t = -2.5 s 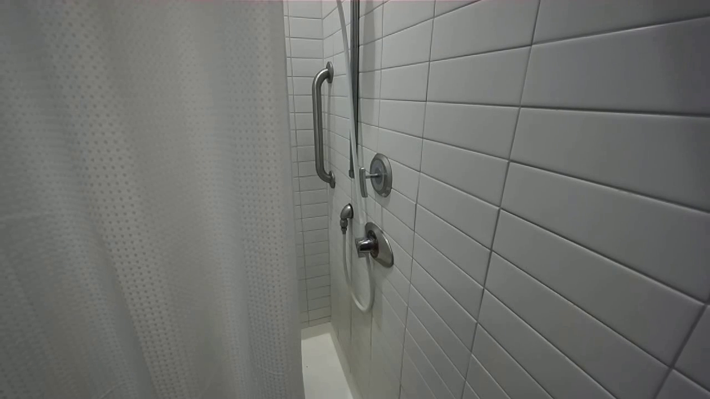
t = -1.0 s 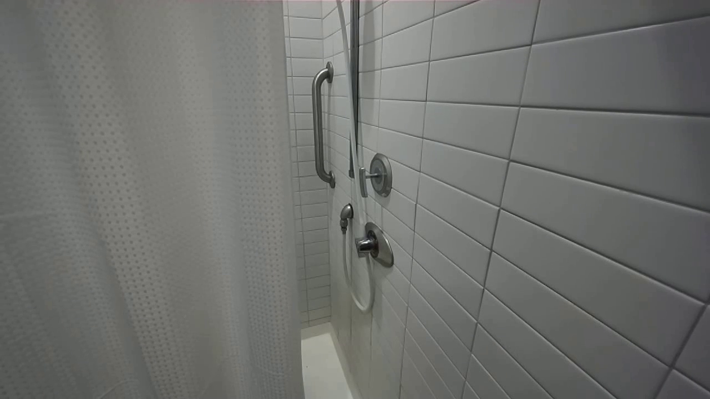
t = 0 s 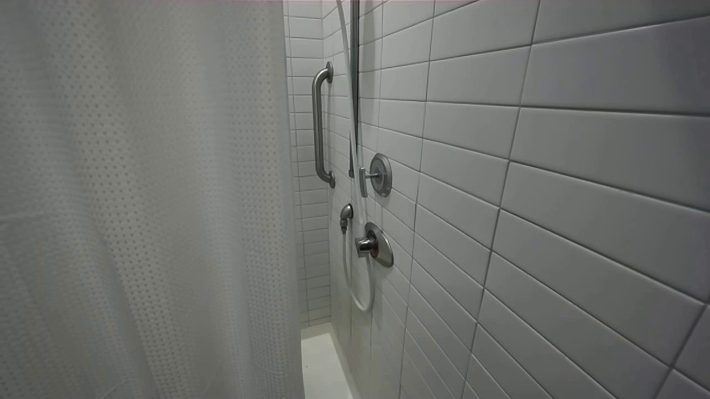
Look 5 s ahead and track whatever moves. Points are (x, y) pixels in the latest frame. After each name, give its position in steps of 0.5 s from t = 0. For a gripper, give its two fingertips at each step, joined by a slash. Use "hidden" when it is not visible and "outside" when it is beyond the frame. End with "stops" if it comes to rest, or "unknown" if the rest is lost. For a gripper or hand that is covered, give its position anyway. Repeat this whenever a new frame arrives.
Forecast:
white shower curtain: (146, 199) (146, 199) (146, 199) (146, 199) (147, 199) (148, 199) (149, 199) (149, 199) (152, 199) (156, 199) (165, 198)
black robot gripper: outside outside outside outside outside outside outside outside outside (37, 193)/(42, 186) (52, 192)/(58, 186)

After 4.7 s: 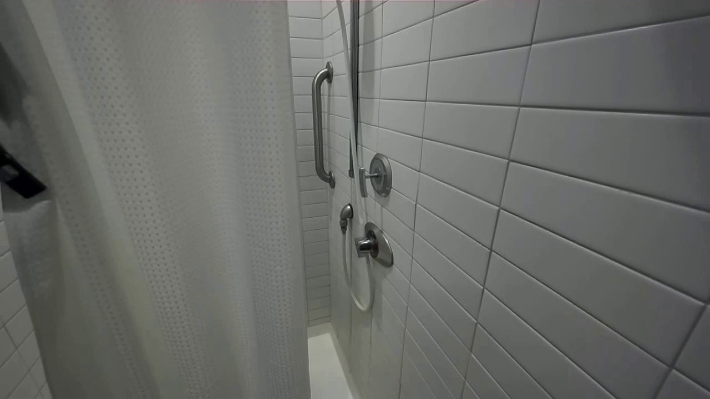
white shower curtain: (158, 198) (169, 198) (180, 198) (194, 198) (212, 198) (223, 198) (229, 198) (232, 198) stops
black robot gripper: (37, 193)/(42, 186) (60, 192)/(65, 185) (83, 191)/(89, 185) (109, 191)/(114, 184) (135, 189)/(140, 182) (155, 187)/(160, 180) (164, 186)/(170, 180) (168, 186)/(174, 180) stops

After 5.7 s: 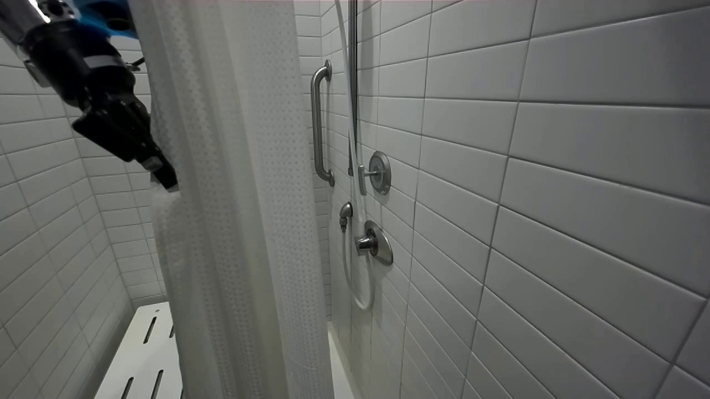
white shower curtain: (236, 198) (237, 198) (237, 198) (246, 197) (257, 197) (269, 197) (278, 199) (287, 199) (293, 199) (299, 199) (313, 197)
black robot gripper: (173, 186)/(179, 180) (174, 185)/(179, 179) (174, 184)/(180, 177) (189, 181)/(195, 175) (206, 178)/(212, 173) (222, 177)/(227, 172) (237, 178)/(243, 172) (251, 178)/(256, 173) (260, 179)/(265, 173) (269, 179)/(275, 173) (288, 177)/(293, 171)

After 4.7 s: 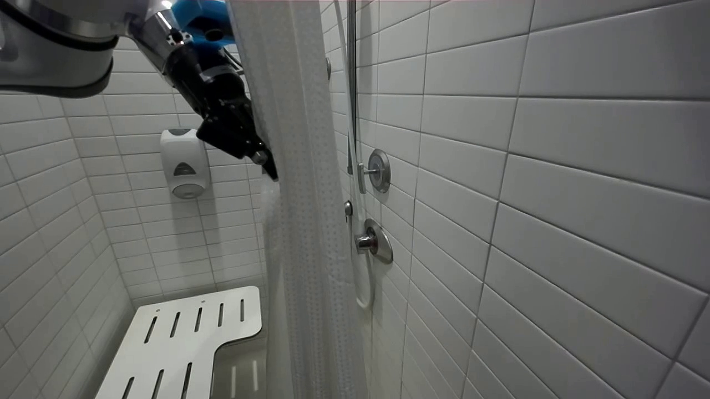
white shower curtain: (302, 199) (323, 195) (344, 195) (361, 195) (370, 196) (375, 197) (378, 197) (377, 197) (372, 196) (365, 195) (360, 195)
black robot gripper: (275, 177)/(281, 172) (299, 176)/(304, 169) (324, 171)/(328, 164) (348, 164)/(352, 158) (362, 161)/(365, 156) (374, 158)/(376, 154) (380, 160)/(381, 155) (383, 162)/(382, 157) (382, 162)/(381, 156) (377, 161)/(378, 155) (374, 160)/(375, 154)

